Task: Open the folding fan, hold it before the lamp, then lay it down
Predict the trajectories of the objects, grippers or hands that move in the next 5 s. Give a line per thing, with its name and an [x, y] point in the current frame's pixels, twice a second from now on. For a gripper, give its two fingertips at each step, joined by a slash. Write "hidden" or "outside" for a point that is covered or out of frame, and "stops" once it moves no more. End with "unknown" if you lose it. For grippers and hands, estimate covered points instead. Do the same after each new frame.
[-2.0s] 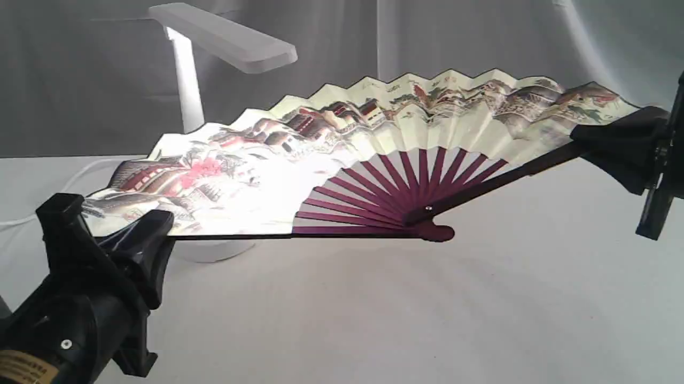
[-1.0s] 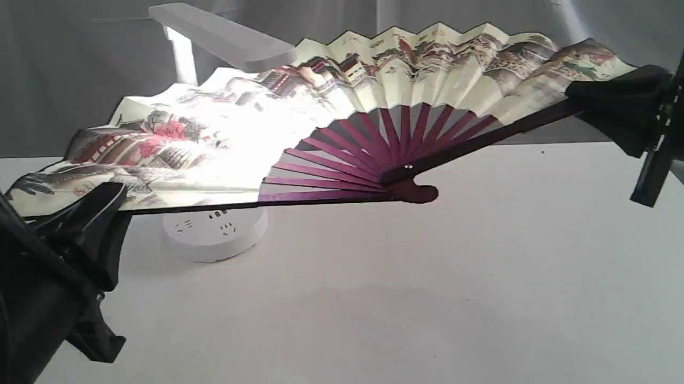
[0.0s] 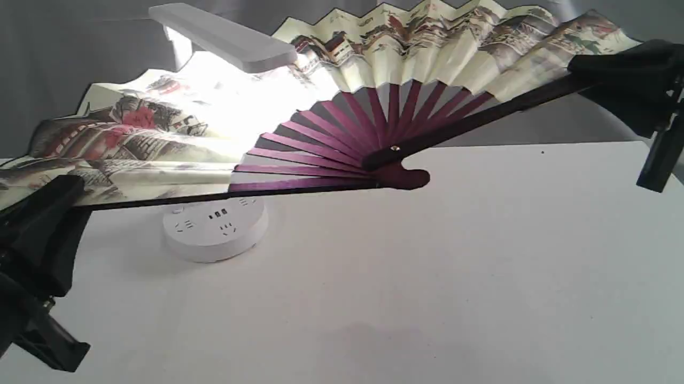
painted paper folding fan: [316, 101] [314, 107] [315, 111] [315, 112] [315, 113] [317, 121] [333, 155] [353, 183] [377, 201] [375, 210] [368, 225]
robot's left gripper: [76, 187]/[73, 184] [76, 188]/[73, 185] [78, 192]/[76, 189] [77, 191]/[74, 188] [77, 192]/[74, 188] [78, 193]/[76, 190] [105, 238]/[103, 235] [147, 247]/[146, 244] [177, 258]/[176, 255] [190, 261]/[189, 259] [195, 257]/[194, 255]
robot's right gripper: [572, 69]/[570, 77] [570, 75]/[568, 83] [568, 83]/[566, 91] [567, 85]/[565, 93] [567, 85]/[565, 93] [566, 88]/[565, 95] [564, 122]/[564, 129] [574, 142]/[575, 148] [585, 167]/[587, 174] [589, 175]/[597, 194] [582, 170]/[600, 208]

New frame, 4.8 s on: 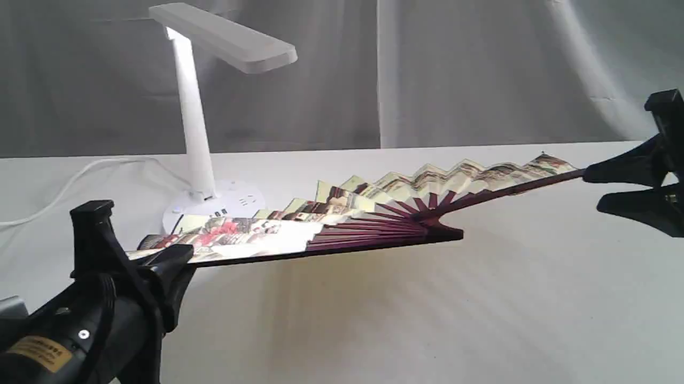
painted paper folding fan: [358, 213] [382, 243] [427, 264] [457, 274] [457, 278] [457, 286] stops
robot's left gripper: [190, 258]/[189, 256] [203, 261]/[202, 259] [269, 267]/[269, 264] [307, 283]/[308, 280] [277, 330]/[304, 276] [226, 306]/[264, 257] [109, 318]/[172, 291] [38, 319]/[40, 319] [19, 341]/[20, 341] [9, 351]/[9, 351] [8, 349]/[8, 349]
robot's right gripper: [586, 173]/[600, 204] [576, 174]/[596, 216] [581, 210]/[609, 247] [589, 214]/[620, 246] [591, 216]/[622, 248] [596, 229]/[626, 255] [552, 274]/[587, 286] [589, 303]/[624, 306] [611, 318]/[637, 320] [664, 306]/[664, 306] outside

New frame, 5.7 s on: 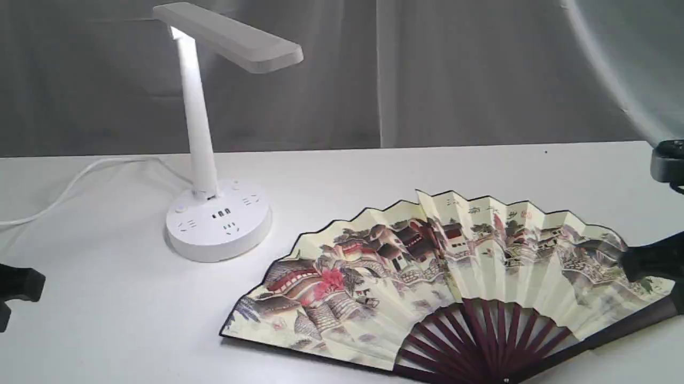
robot's left gripper: [1, 319]/[1, 319] outside outside outside outside outside outside outside outside outside outside

